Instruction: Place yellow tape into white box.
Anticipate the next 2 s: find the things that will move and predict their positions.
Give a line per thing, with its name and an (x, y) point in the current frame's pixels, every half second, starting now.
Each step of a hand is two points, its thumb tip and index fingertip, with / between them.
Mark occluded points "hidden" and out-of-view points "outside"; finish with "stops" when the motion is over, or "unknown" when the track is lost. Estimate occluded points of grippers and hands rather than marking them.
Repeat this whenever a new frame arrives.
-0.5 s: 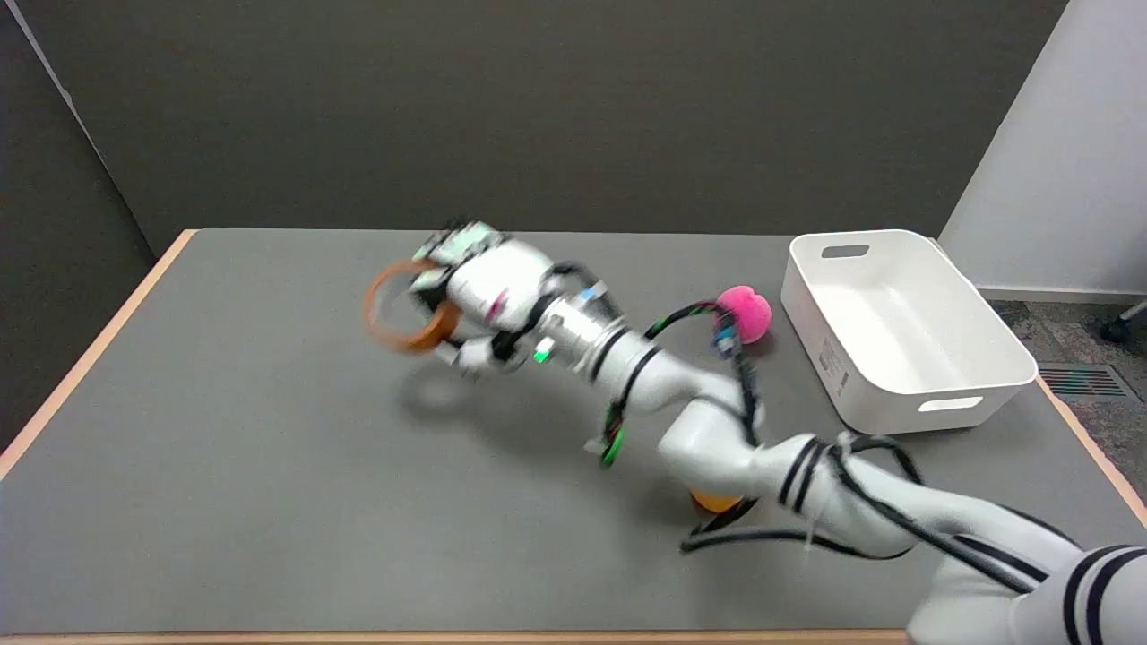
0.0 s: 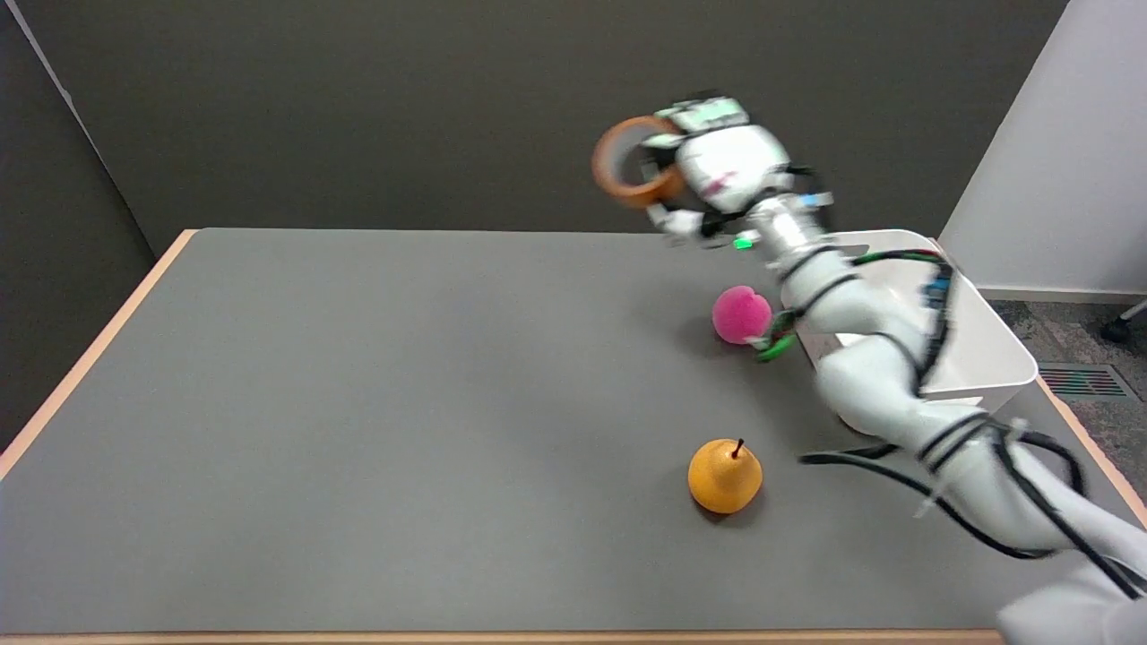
yellow tape roll: (640, 161) (873, 149) (908, 193) (902, 262) (889, 314)
white robot hand: (654, 204)/(645, 145) (878, 193)/(884, 136) (914, 236)/(923, 181) (899, 278)/(936, 204) (876, 292)/(954, 186)

